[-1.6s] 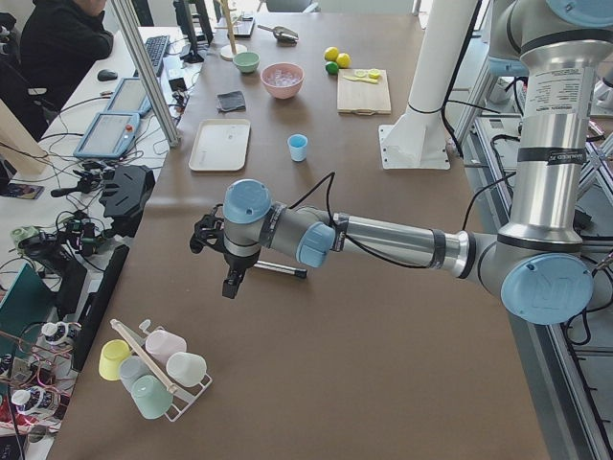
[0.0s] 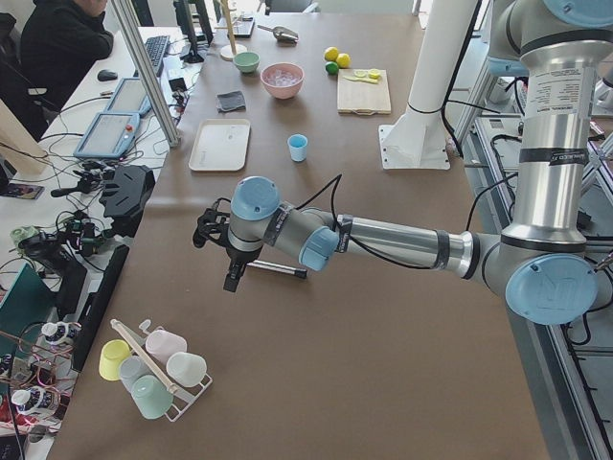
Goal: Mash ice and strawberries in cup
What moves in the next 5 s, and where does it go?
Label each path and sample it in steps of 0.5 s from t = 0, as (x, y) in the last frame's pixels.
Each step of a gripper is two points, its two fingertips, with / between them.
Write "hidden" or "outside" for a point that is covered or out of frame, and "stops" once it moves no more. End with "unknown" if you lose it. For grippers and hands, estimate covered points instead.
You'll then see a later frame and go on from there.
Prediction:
robot's right gripper: (268, 18)/(269, 12) (274, 51)/(273, 44) (286, 72)/(284, 63) (288, 81)/(287, 71) (287, 85)/(286, 75) (288, 86)/(286, 77) (288, 89)/(287, 80) (288, 90)/(287, 81) (287, 89)/(287, 83) (287, 87)/(286, 82) (285, 81)/(285, 76)

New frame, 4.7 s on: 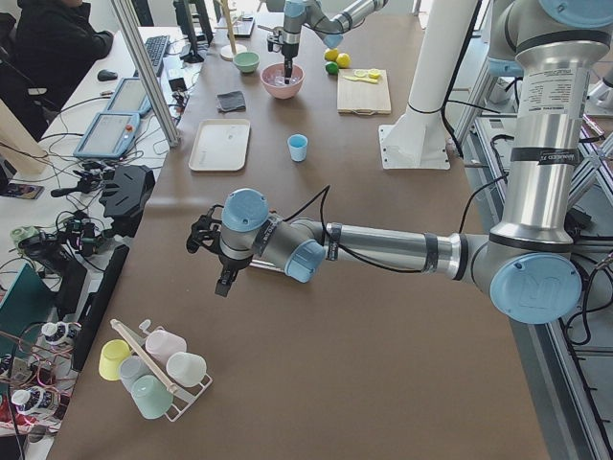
clear ice cube: (286, 81) (282, 83) (277, 84) (278, 93) (284, 111) (290, 130) hidden hidden hidden hidden hidden
robot's right gripper: (286, 85)/(286, 81) (283, 77)/(283, 72) (274, 75)/(275, 70) (276, 107)/(278, 101) (284, 130)/(286, 123) (290, 138)/(291, 131) (294, 141)/(295, 134) (295, 143)/(296, 135) (296, 144)/(297, 135) (274, 121)/(276, 108) (262, 76)/(260, 64)

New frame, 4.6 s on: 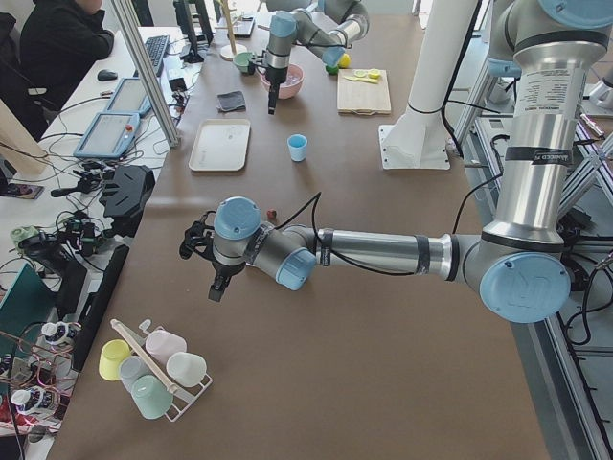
robot's left gripper: (218, 294)/(232, 264) (218, 290)/(232, 261) (214, 284)/(229, 256) (215, 283)/(231, 255) (217, 278)/(233, 252) (216, 274)/(233, 248) (215, 270)/(232, 244) stops
robot's right gripper: (271, 115)/(273, 102) (263, 73)/(260, 61) (275, 75)/(271, 64) (276, 79)/(274, 66) (277, 81)/(276, 71) (280, 81)/(279, 72) (281, 85)/(281, 76) (282, 87)/(282, 80) (281, 88)/(281, 84) (280, 86)/(280, 83) (278, 81)/(278, 78)

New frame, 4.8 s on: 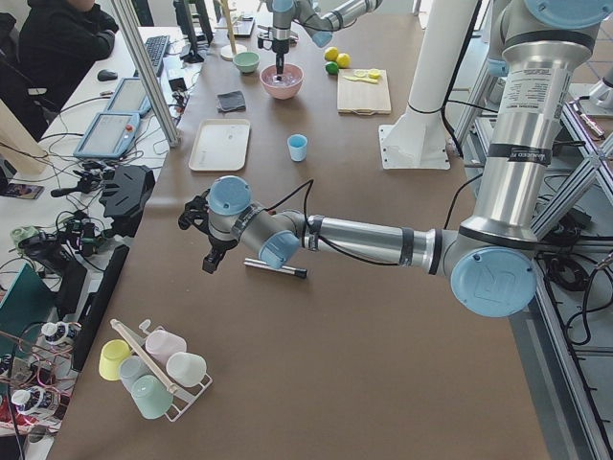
clear ice cube: (279, 78) (278, 83) (279, 92) (286, 112) (291, 126) hidden hidden hidden hidden hidden hidden
robot's left gripper: (214, 267)/(231, 242) (214, 265)/(231, 239) (213, 260)/(230, 234) (215, 242)/(231, 218) (218, 239)/(234, 215) (219, 236)/(235, 213) (220, 235)/(236, 212) (218, 224)/(234, 202) (234, 204)/(247, 185) (254, 203)/(266, 187) (255, 212)/(267, 195)
robot's right gripper: (279, 83)/(279, 80) (276, 80)/(276, 78) (280, 99)/(280, 96) (289, 125)/(290, 123) (294, 131)/(294, 128) (294, 134)/(295, 131) (295, 136)/(296, 132) (292, 127)/(295, 117) (282, 78)/(283, 69) (289, 31)/(286, 23) (301, 16)/(298, 9)

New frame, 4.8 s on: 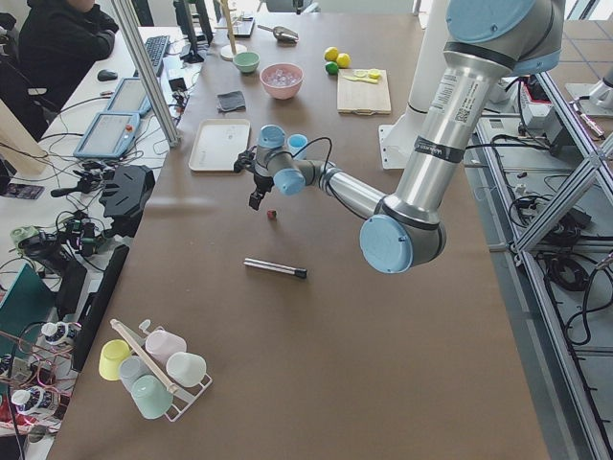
red strawberry: (272, 215) (272, 215) (272, 215) (271, 212) (270, 209) (279, 177) (287, 146) (292, 128) hidden hidden hidden
robot's left gripper: (256, 209)/(268, 192) (256, 215)/(268, 199) (260, 221)/(270, 206) (264, 221)/(270, 212) (264, 210)/(267, 204) (263, 169)/(266, 164) (282, 135)/(284, 129) (291, 133)/(293, 128) (294, 139)/(296, 133) (293, 140)/(300, 125) (263, 168)/(271, 152)
robot's right gripper: (299, 17)/(295, 10) (305, 15)/(301, 8) (306, 14)/(302, 7) (305, 14)/(300, 7) (305, 14)/(300, 7) (305, 14)/(301, 7) (307, 15)/(302, 8) stops

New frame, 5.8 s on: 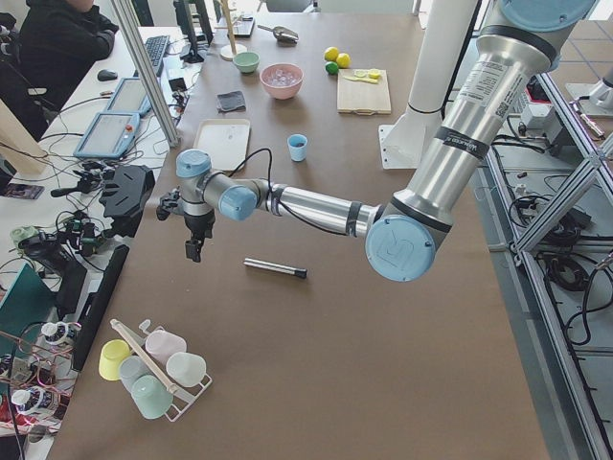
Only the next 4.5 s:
steel muddler with black tip: (276, 267) (276, 267) (276, 267) (276, 267) (277, 266) (277, 261) (277, 254) (243, 221) (255, 177) (274, 132)
robot's left gripper: (198, 258)/(209, 237) (219, 262)/(229, 241) (239, 275)/(248, 253) (247, 275)/(255, 254) (254, 268)/(259, 252) (259, 264)/(262, 254) (258, 257)/(260, 250) (224, 224)/(227, 218) (218, 155)/(220, 148) (257, 123)/(258, 117)
robot's right gripper: (315, 9)/(311, 1) (310, 5)/outside (304, 5)/outside (302, 3)/outside (304, 3)/outside (305, 4)/outside (305, 4)/outside (303, 0)/outside stops

